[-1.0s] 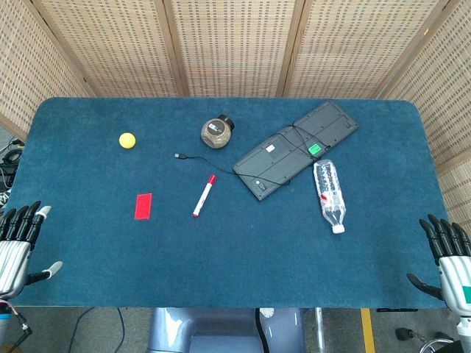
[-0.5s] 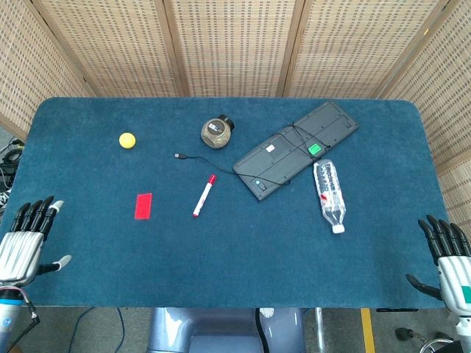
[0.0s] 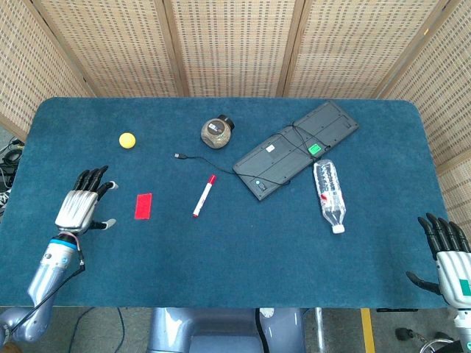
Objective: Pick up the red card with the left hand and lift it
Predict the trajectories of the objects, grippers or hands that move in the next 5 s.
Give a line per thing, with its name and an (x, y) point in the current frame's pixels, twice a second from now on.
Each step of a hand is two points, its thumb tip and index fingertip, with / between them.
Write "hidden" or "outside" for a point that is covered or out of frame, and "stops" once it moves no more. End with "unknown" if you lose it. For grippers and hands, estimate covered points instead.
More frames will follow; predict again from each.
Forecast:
left robot hand: (115, 221)/(117, 186) (136, 221)/(137, 192) (142, 220)/(142, 193) (145, 220)/(146, 195) (145, 214)/(145, 189) (143, 214)/(144, 190) (141, 220)/(142, 199) (143, 220)/(143, 203) (144, 219)/(145, 205) (143, 216)/(142, 206) (142, 213)/(142, 208)

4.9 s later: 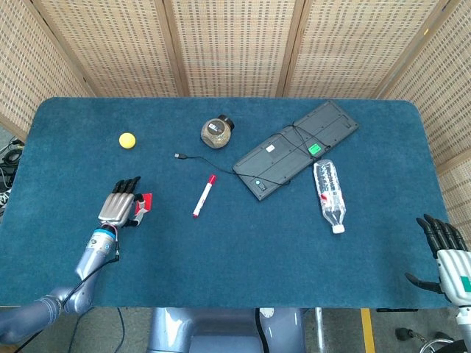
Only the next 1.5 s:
red card: (144, 204) (144, 204) (142, 196) (155, 170)
left robot hand: (142, 213)/(141, 208) (143, 213)/(143, 209) (141, 196)/(140, 192) (147, 174)/(146, 171)

